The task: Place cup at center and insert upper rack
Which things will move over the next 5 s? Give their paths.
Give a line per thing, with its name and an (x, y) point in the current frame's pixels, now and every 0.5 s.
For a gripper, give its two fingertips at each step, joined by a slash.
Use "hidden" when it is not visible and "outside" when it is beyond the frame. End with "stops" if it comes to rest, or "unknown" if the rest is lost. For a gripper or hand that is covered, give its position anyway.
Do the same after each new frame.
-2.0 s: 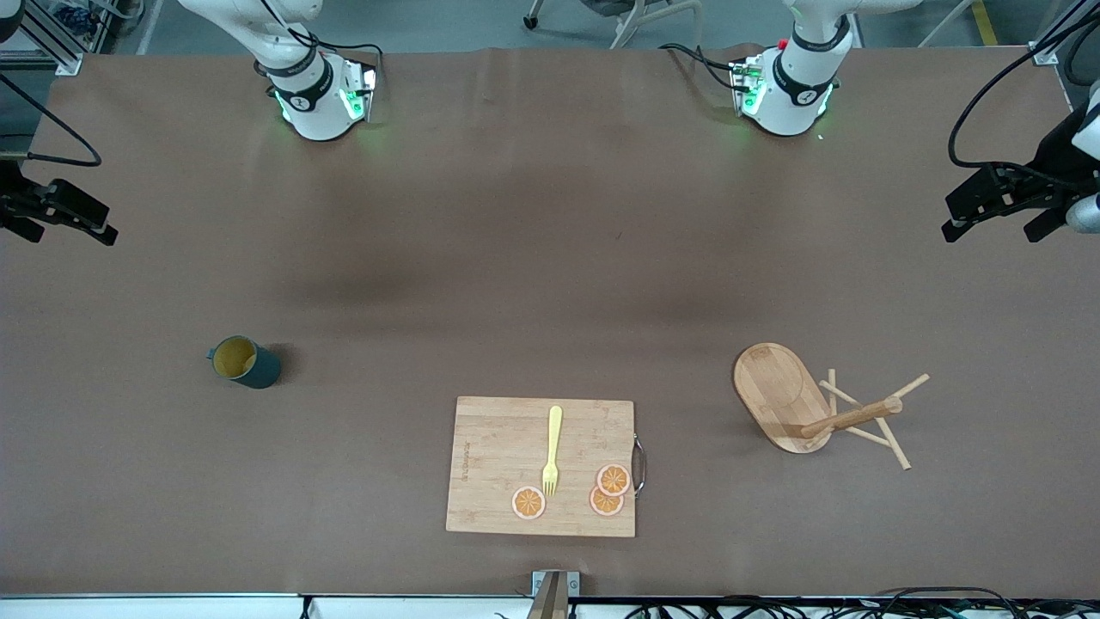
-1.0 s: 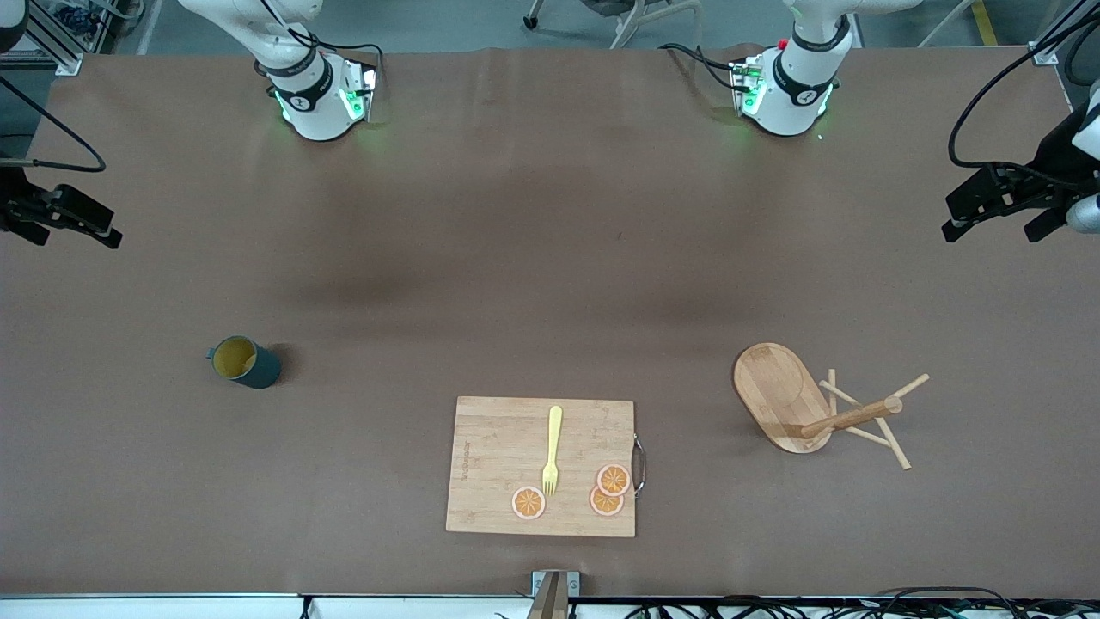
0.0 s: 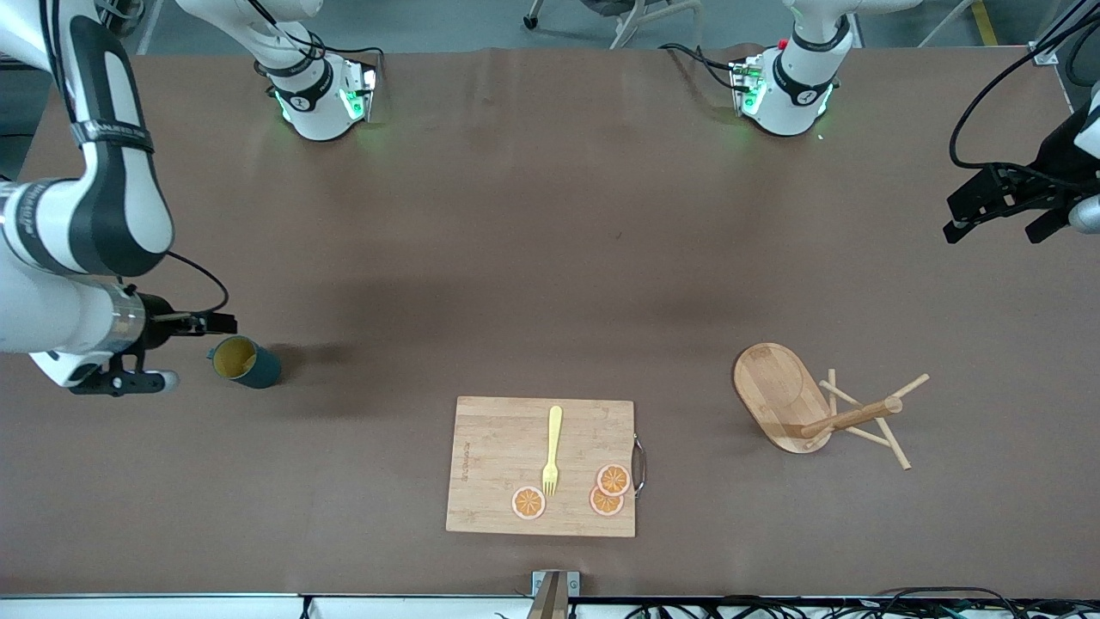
dark teal cup: (246, 363) (246, 363) (246, 363) (246, 363) (249, 362) (283, 359) (353, 359) (409, 354) hidden hidden (579, 309)
robot's right gripper: (177, 328)/(231, 326) (212, 352)/(262, 349) (228, 353)/(275, 351) (237, 356)/(282, 355) (257, 348)/(272, 348) (281, 349)/(284, 348) (369, 340)/(372, 340) (455, 324)/(458, 323) (518, 315)/(521, 314) (569, 298)/(572, 297) (591, 290)/(593, 289)

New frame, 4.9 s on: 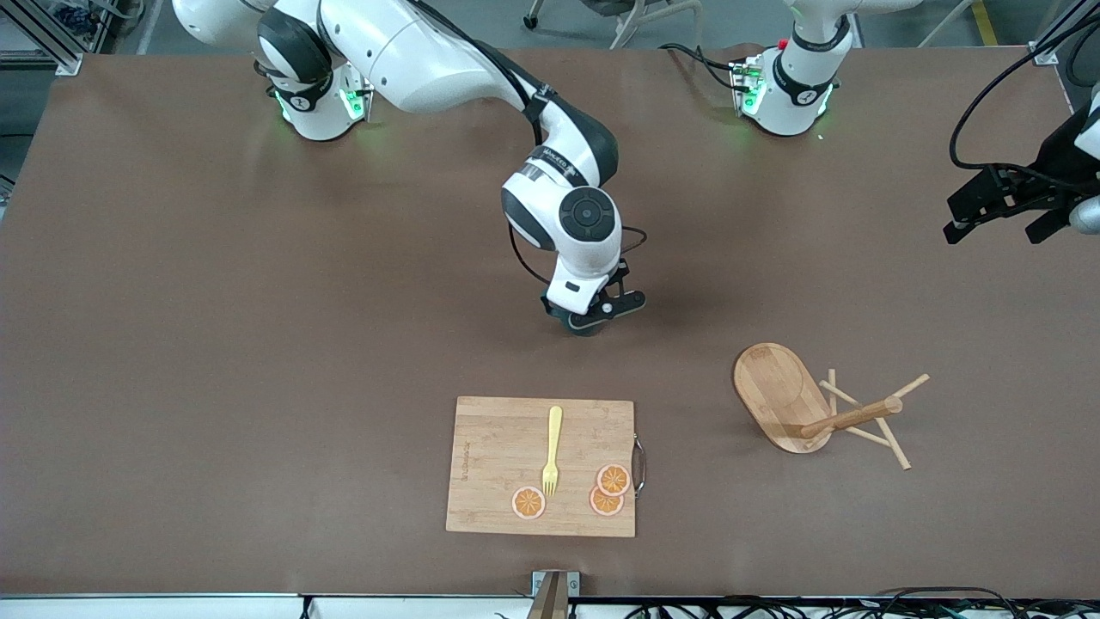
robot's left gripper: (950, 238)/(1026, 238) (949, 239)/(1025, 238) (921, 250)/(993, 249) (863, 221)/(935, 226) (735, 186)/(803, 189) (628, 159)/(690, 158) (553, 168)/(607, 159) (518, 198)/(565, 183) (516, 237)/(558, 220) (514, 266)/(556, 252) (519, 279)/(560, 267)
robot's right gripper: (591, 289)/(593, 289) (590, 292)/(594, 291) (567, 295)/(601, 284) (452, 311)/(510, 305) (211, 357)/(270, 369) (65, 339)/(123, 356) outside/(64, 329) (13, 295)/(82, 299) (14, 290)/(83, 294) (38, 267)/(105, 270) (45, 258)/(112, 261)

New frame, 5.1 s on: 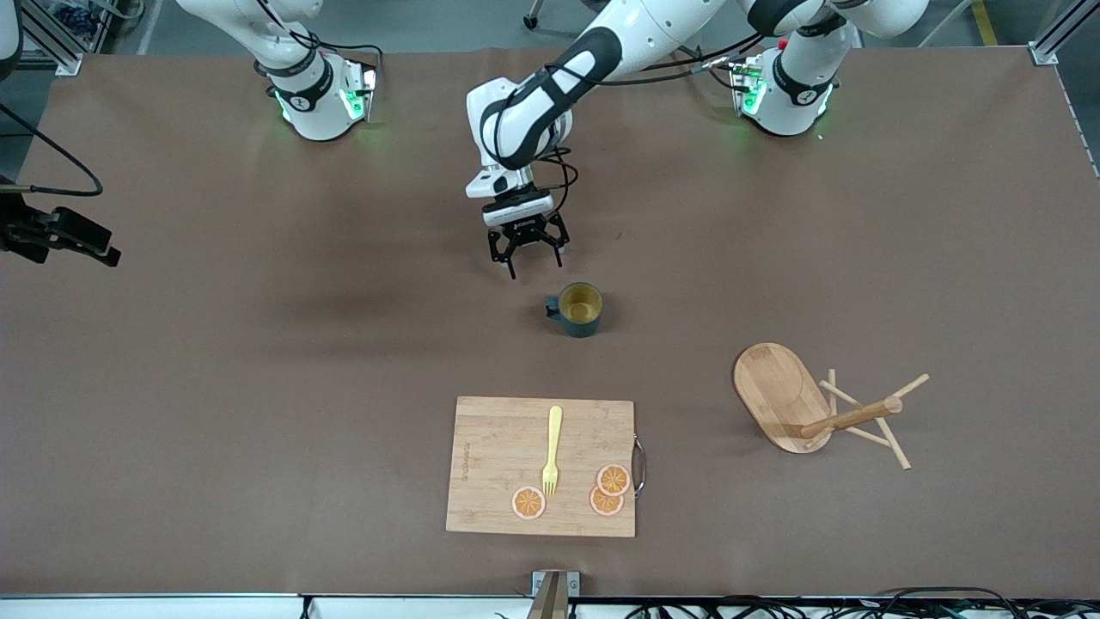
robot's left gripper: (515, 277)/(558, 266) (500, 279)/(544, 273) (509, 291)/(553, 285) (514, 301)/(558, 294) (518, 310)/(561, 304) (512, 307)/(555, 302) (509, 312)/(552, 307) (510, 317)/(552, 312) (514, 325)/(556, 319) (514, 327)/(552, 322) (525, 332)/(547, 329)

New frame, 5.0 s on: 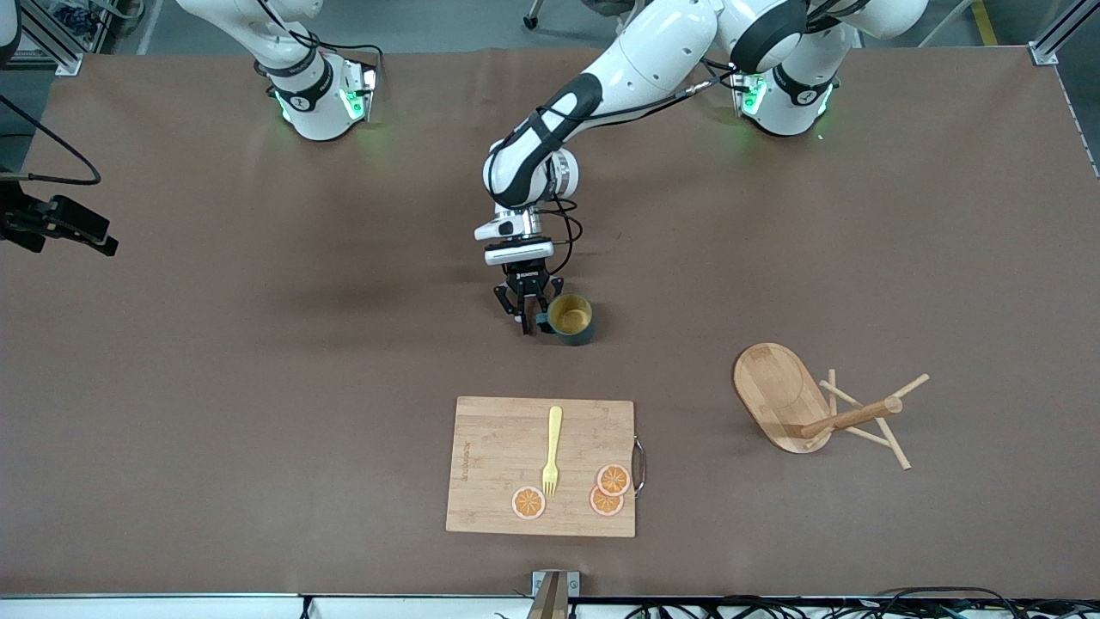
dark teal cup: (571, 320) (559, 320) (556, 313) (566, 305) (584, 302) (603, 299) (632, 291) (680, 293) (729, 306) (749, 316) (764, 325)
robot's left gripper: (526, 333)/(546, 330) (531, 333)/(537, 332) (524, 328)/(526, 328) (525, 322)/(528, 321) (546, 324)/(548, 322) (570, 325)/(571, 323) (608, 328)/(609, 325) (663, 328)/(663, 325) (715, 344)/(716, 341) (748, 347)/(748, 344) (759, 354)/(759, 351)

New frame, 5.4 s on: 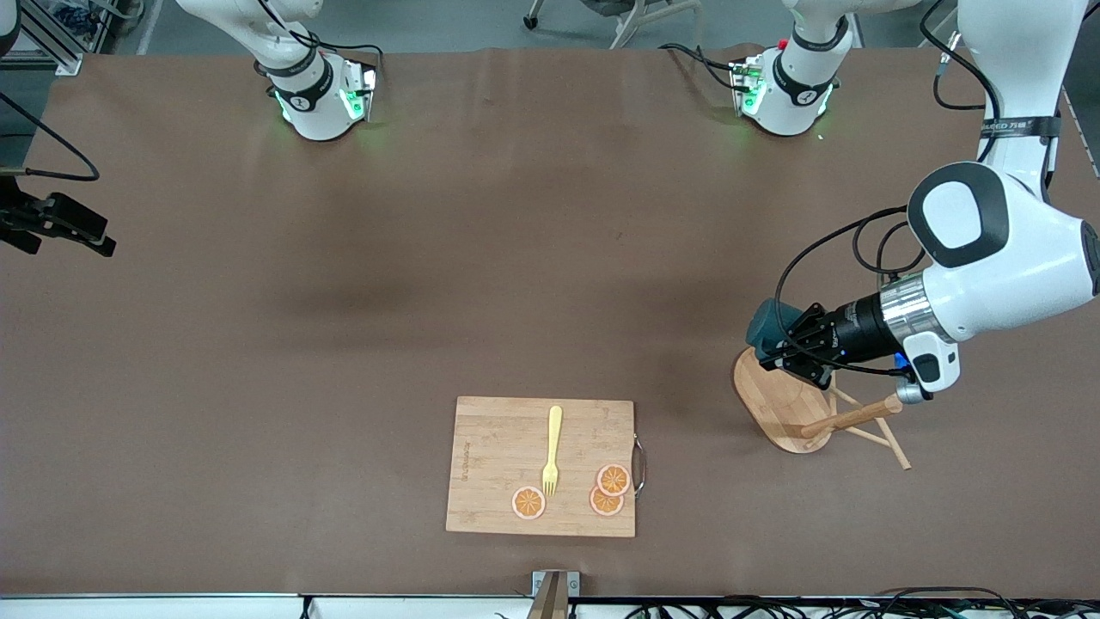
dark teal cup: (775, 332) (782, 341) (792, 350) (804, 359) (814, 365) (818, 370) (818, 376) (818, 381) stops
robot's left gripper: (764, 366)/(764, 363) (771, 379)/(771, 376) (782, 386)/(782, 383) (791, 392)/(792, 389) (807, 400)/(807, 397) (809, 401)/(809, 398) (810, 409)/(810, 404) (820, 431)/(818, 393) (849, 445)/(849, 395) (882, 421)/(892, 374) (920, 320)/(963, 293)

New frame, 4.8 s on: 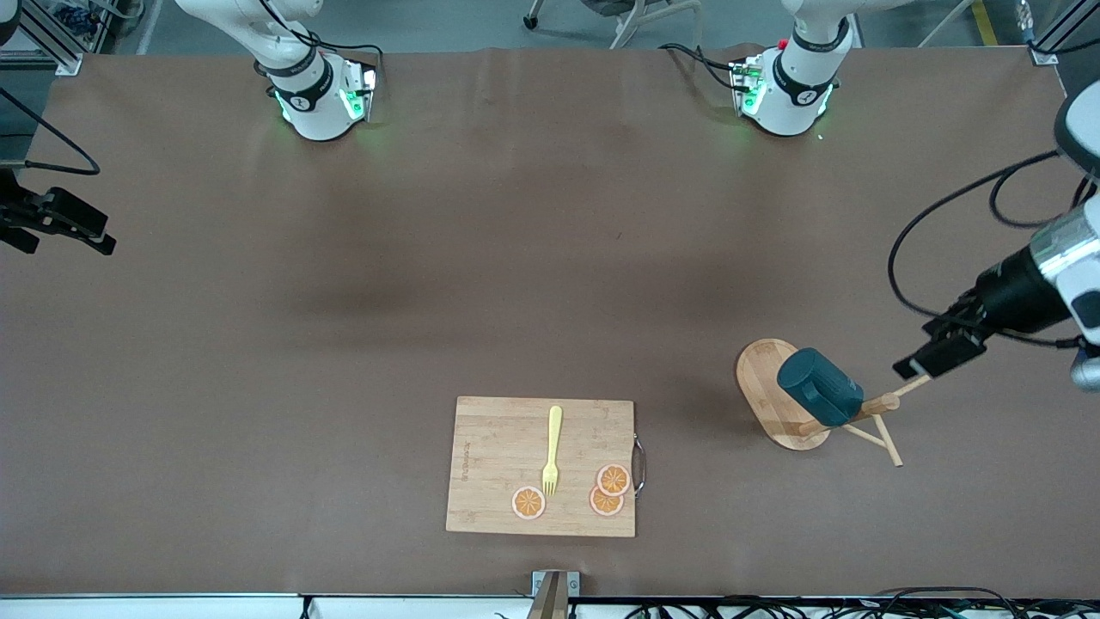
robot's left gripper: (900, 375)/(926, 337) (949, 272)/(1007, 261) (971, 216)/(1048, 217) (964, 212)/(1040, 214) (965, 219)/(1041, 221) (964, 228)/(1039, 230) (963, 228)/(1038, 230) (964, 230)/(1040, 232) (974, 233)/(1054, 234) stops
robot's right gripper: (38, 247)/(109, 248) (39, 237)/(109, 239) (30, 236)/(100, 239) (31, 236)/(101, 239) (31, 237)/(102, 241) (42, 214)/(111, 218) (38, 209)/(108, 213) (30, 217)/(101, 220) stops

